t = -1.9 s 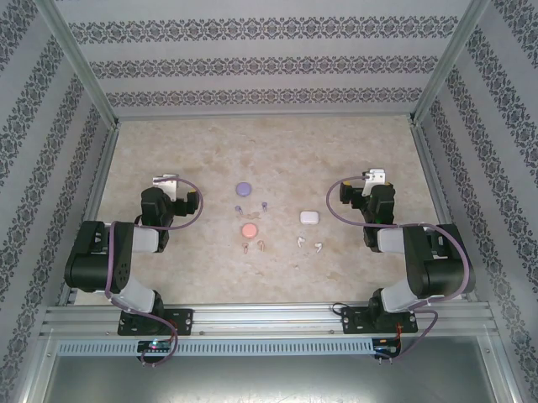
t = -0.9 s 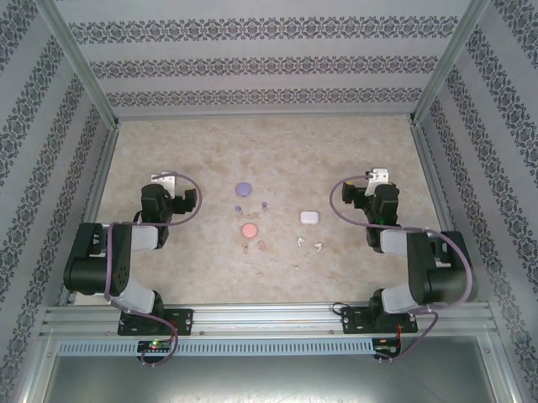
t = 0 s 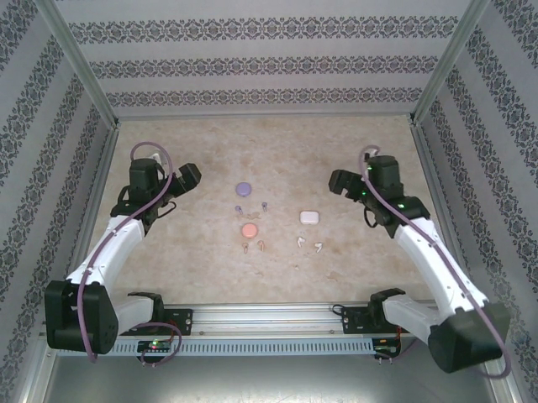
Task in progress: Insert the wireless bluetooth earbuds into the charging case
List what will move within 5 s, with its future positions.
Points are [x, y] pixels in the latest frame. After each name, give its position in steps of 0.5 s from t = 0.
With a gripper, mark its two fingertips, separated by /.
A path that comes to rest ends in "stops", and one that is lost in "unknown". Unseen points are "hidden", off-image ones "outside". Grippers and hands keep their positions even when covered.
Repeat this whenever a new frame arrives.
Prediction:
white charging case: [309, 217] [309, 217] [309, 217] [309, 217] [310, 217] [311, 200] [306, 175] [301, 164] stops
robot's left gripper: [172, 183]/[196, 171] [195, 175]/[219, 163] [204, 186]/[228, 173] [207, 184]/[231, 170] [209, 181]/[232, 167] [215, 181]/[238, 169] [252, 179]/[271, 175] [277, 173]/[290, 172] [290, 167]/[299, 166] stops
robot's right gripper: [337, 178]/[366, 186] [311, 205]/[336, 208] [297, 212]/[321, 214] [300, 218]/[321, 219] [302, 217]/[320, 218] [302, 202]/[317, 208] [304, 162]/[312, 176] [298, 155]/[303, 171] [295, 155]/[300, 171] stops

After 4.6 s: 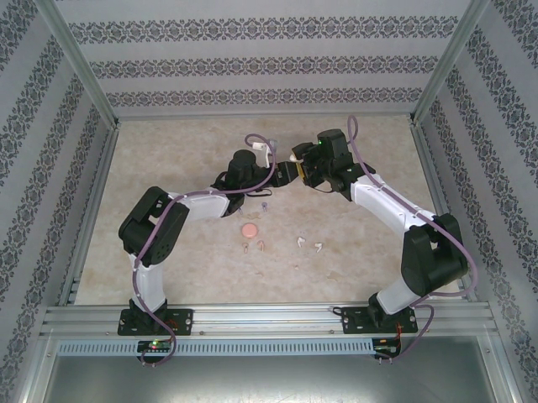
white charging case: [297, 164] [297, 163] [297, 163] [298, 162] [289, 164] [295, 163] [297, 165] [297, 165] [299, 164] [300, 160] [301, 149]
robot's left gripper: [293, 168]/[300, 168] [295, 168]/[301, 167] [297, 165]/[300, 165] [297, 166]/[300, 166] [288, 167]/[290, 167] [294, 166]/[296, 166] [295, 170]/[297, 170] [296, 168]/[298, 168] [296, 168]/[298, 168] [298, 166]/[299, 166] [300, 154]/[301, 154]
robot's right gripper: [295, 154]/[300, 170] [294, 153]/[299, 169] [295, 154]/[299, 170] [308, 141]/[314, 165] [336, 159]/[357, 179] [330, 169]/[353, 178] [306, 165]/[322, 170] [300, 163]/[314, 167] [313, 170]/[324, 175] [312, 166]/[319, 170] [315, 152]/[317, 158]

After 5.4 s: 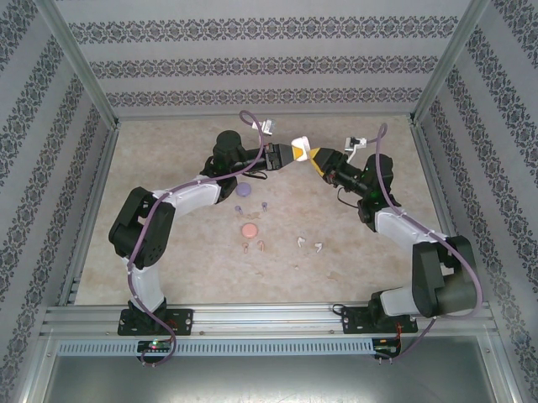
white charging case: [301, 149] [303, 149] [303, 147] [304, 144] [306, 149] [303, 159] [295, 169] [292, 167] stops
robot's left gripper: [300, 153]/[301, 153] [302, 154]/[303, 154] [303, 152]/[304, 152] [301, 158]/[308, 157] [277, 149]/[291, 153] [277, 161]/[287, 168] [280, 166]/[288, 172] [284, 168]/[289, 172] [286, 168]/[289, 171] [286, 169]/[289, 171] [287, 173]/[288, 174]
robot's right gripper: [310, 153]/[311, 158] [309, 151]/[310, 156] [309, 150]/[309, 151] [310, 148]/[310, 149] [314, 152]/[314, 152] [312, 159]/[312, 159] [303, 168]/[303, 168] [299, 166]/[299, 166] stops

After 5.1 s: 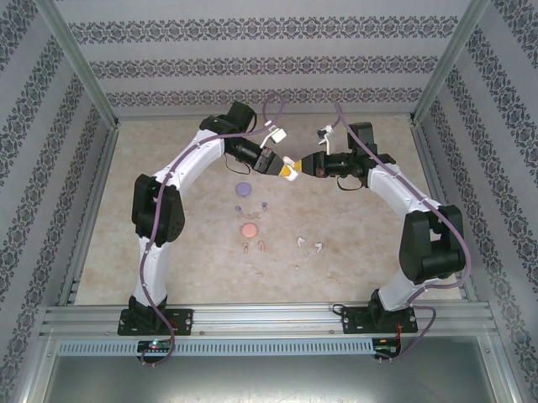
white charging case: [289, 169] [286, 170] [273, 166] [262, 162] [258, 153] [256, 145] [256, 145] [258, 146] [259, 147] [265, 145] [280, 146]
robot's left gripper: [287, 173]/[288, 174] [283, 183]/[284, 184] [270, 171]/[273, 173] [264, 163]/[267, 165] [258, 153]/[261, 156] [256, 149]/[260, 152] [258, 150]/[261, 153] [258, 151]/[262, 154] [261, 152]/[264, 155] [264, 149]/[267, 153] [280, 147]/[283, 151]
robot's right gripper: [295, 167]/[296, 167] [302, 160]/[310, 161] [313, 198]/[326, 203] [300, 227]/[315, 231] [296, 231]/[310, 235] [296, 236]/[308, 241] [298, 238]/[308, 241] [299, 237]/[306, 239] [299, 215]/[304, 218] [313, 165]/[319, 167] [305, 121]/[311, 123]

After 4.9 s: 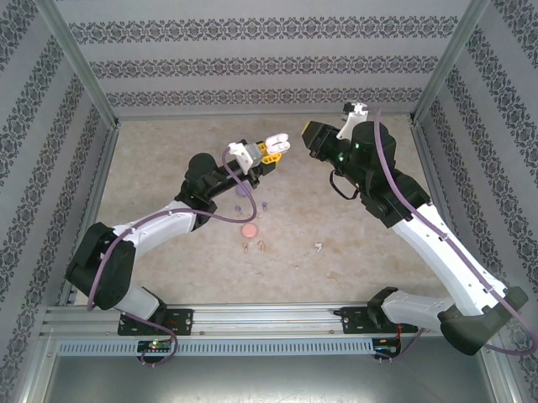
white charging case: [277, 145] [290, 147] [290, 144] [291, 143] [291, 143] [292, 144] [292, 145] [292, 146] [292, 146] hidden [295, 147]
robot's left gripper: [277, 148]/[280, 153] [289, 150]/[292, 155] [289, 148]/[292, 153] [290, 146]/[293, 151] [291, 147]/[294, 152] [291, 148]/[294, 152] [291, 149]/[294, 153] [291, 150]/[294, 155] [291, 150]/[294, 155] [291, 148]/[294, 152] [295, 150]/[298, 155]
robot's right gripper: [307, 126]/[312, 128] [291, 128]/[296, 129] [287, 136]/[292, 137] [288, 138]/[292, 138] [288, 137]/[291, 137] [290, 137]/[293, 138] [292, 138]/[295, 139] [291, 141]/[294, 141] [283, 139]/[297, 139] [282, 131]/[300, 134] [310, 136]/[315, 137]

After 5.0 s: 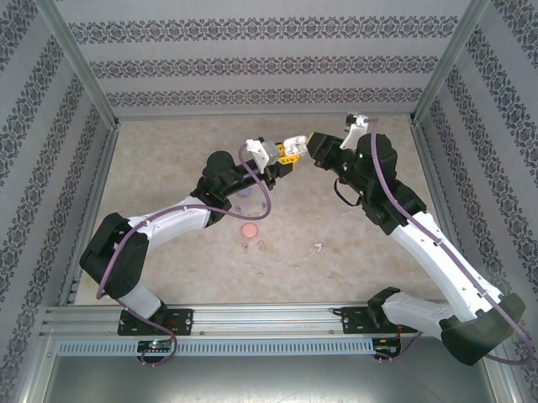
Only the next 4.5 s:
white charging case: [295, 147] [297, 149] [296, 149] [296, 150] [296, 150] [296, 150] [298, 153] [298, 154] [287, 159] [273, 158]
white earbud: [291, 149] [293, 151] [292, 151] [292, 152] [293, 153] [293, 153] [293, 156] [293, 157] [283, 163] [270, 162]
robot's left gripper: [295, 150]/[298, 155] [296, 152]/[299, 157] [295, 151]/[297, 155] [296, 153]/[299, 158] [296, 154]/[299, 159] [296, 154]/[298, 158] [297, 157]/[300, 162] [297, 157]/[300, 162] [286, 161]/[289, 166] [272, 161]/[275, 165]
robot's right gripper: [310, 136]/[315, 137] [310, 149]/[310, 149] [306, 146]/[307, 147] [304, 153]/[305, 153] [309, 153]/[310, 154] [305, 153]/[306, 154] [299, 152]/[300, 152] [308, 153]/[309, 153] [324, 207]/[342, 213] [319, 242]/[338, 247]

